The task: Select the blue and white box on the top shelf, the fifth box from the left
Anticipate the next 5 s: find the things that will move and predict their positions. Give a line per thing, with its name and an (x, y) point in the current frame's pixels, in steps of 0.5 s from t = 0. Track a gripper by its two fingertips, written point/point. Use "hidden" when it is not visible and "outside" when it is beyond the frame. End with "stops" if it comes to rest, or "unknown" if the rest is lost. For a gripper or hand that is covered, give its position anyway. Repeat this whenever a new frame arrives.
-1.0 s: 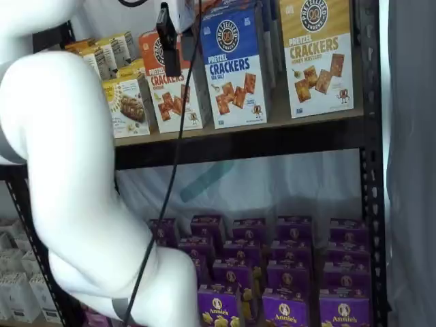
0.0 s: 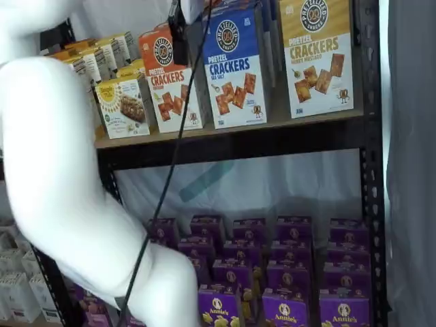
black two-finger gripper: (181, 65)/(193, 56) (178, 40)/(188, 36) (188, 27)/(196, 25) (200, 29)/(207, 27) (207, 29)/(214, 28) (208, 30)/(216, 28) (211, 33)/(219, 30) (215, 36)/(223, 33) (219, 40)/(226, 36) (221, 43)/(227, 39) (222, 47)/(227, 43)

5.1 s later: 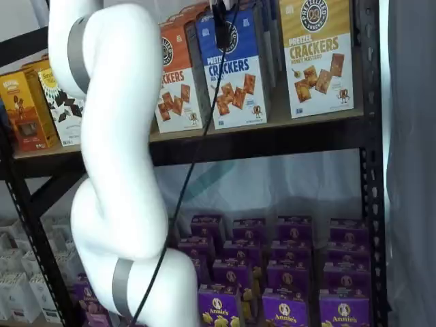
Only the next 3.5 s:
blue and white pretzel crackers box: (234, 67) (234, 67) (233, 67) (232, 66) (228, 67) (219, 75) (206, 87) (206, 107)
black two-finger gripper: (223, 48)/(228, 44) (223, 50)/(228, 46) (222, 50)/(227, 46) (220, 49)/(225, 46) (216, 47)/(221, 44) (207, 52)/(214, 49) (191, 65)/(198, 61) (190, 85)/(198, 81)

